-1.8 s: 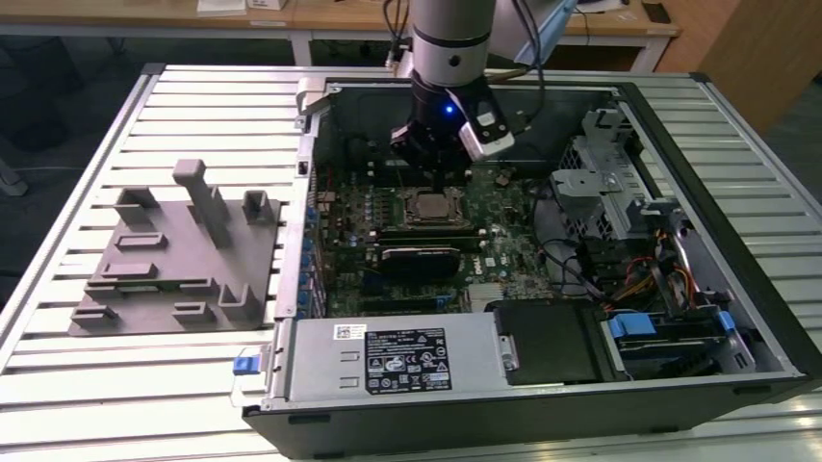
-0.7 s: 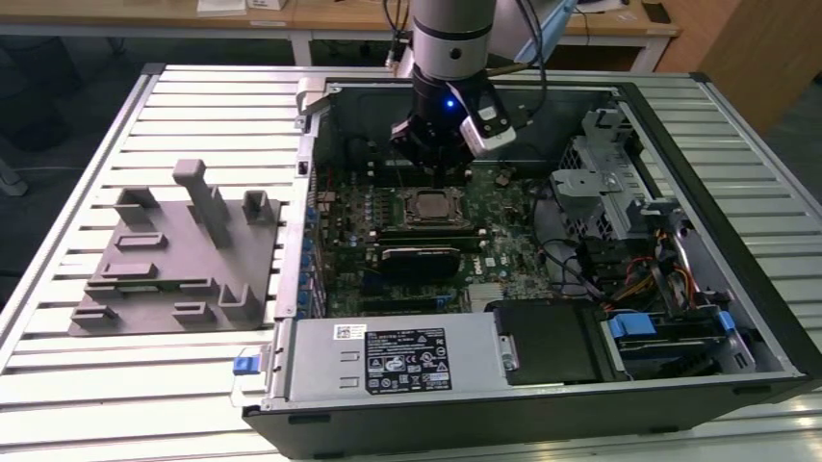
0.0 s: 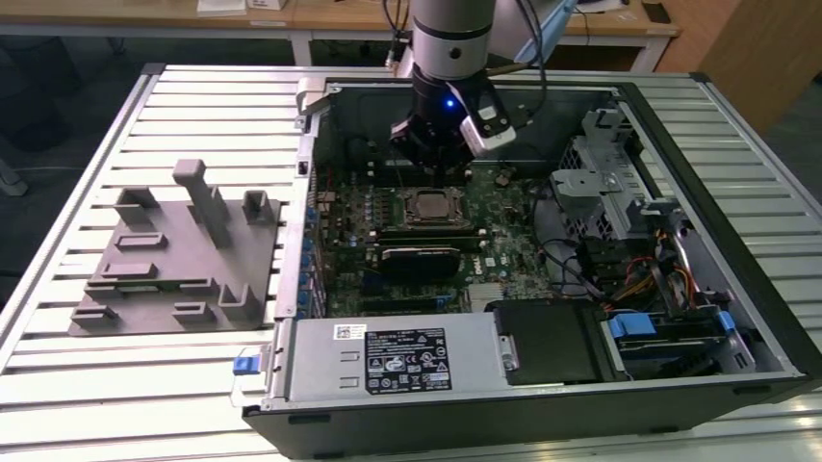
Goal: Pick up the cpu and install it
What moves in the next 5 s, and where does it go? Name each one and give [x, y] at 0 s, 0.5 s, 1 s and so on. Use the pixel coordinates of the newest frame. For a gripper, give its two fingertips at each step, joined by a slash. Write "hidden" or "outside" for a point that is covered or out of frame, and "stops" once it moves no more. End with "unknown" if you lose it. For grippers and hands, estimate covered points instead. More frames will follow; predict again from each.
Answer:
gripper: [438, 184]/[438, 184] [436, 184]/[435, 184] [431, 184]/[431, 184] [425, 184]/[424, 184] [414, 184]/[414, 184] [402, 185]/[401, 185] [391, 185]/[390, 185] [388, 183]/[388, 183] [386, 179]/[386, 179] [385, 174]/[384, 174] [384, 170]/[384, 170]

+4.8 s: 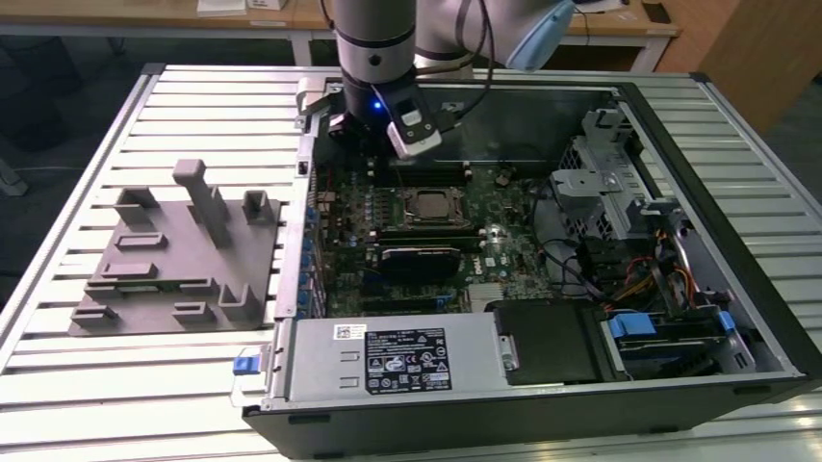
thin metal CPU socket lever: [398, 176] [398, 176] [398, 176] [398, 176] [398, 176] [402, 175] [412, 177] [419, 178] stops
gripper: [384, 172]/[384, 172] [384, 166]/[383, 166] [384, 162]/[383, 162] [384, 160]/[383, 160] [386, 160]/[386, 160] [394, 160]/[394, 160] [408, 160]/[408, 160] stops

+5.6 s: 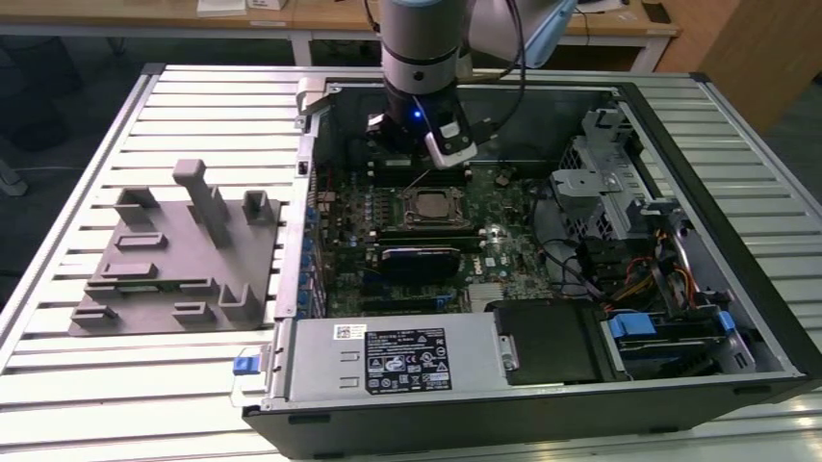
gripper: [416, 165]/[415, 165] [421, 167]/[420, 167] [425, 169]/[424, 169] [426, 169]/[425, 169] [426, 169]/[426, 169] [430, 170]/[430, 170] stops

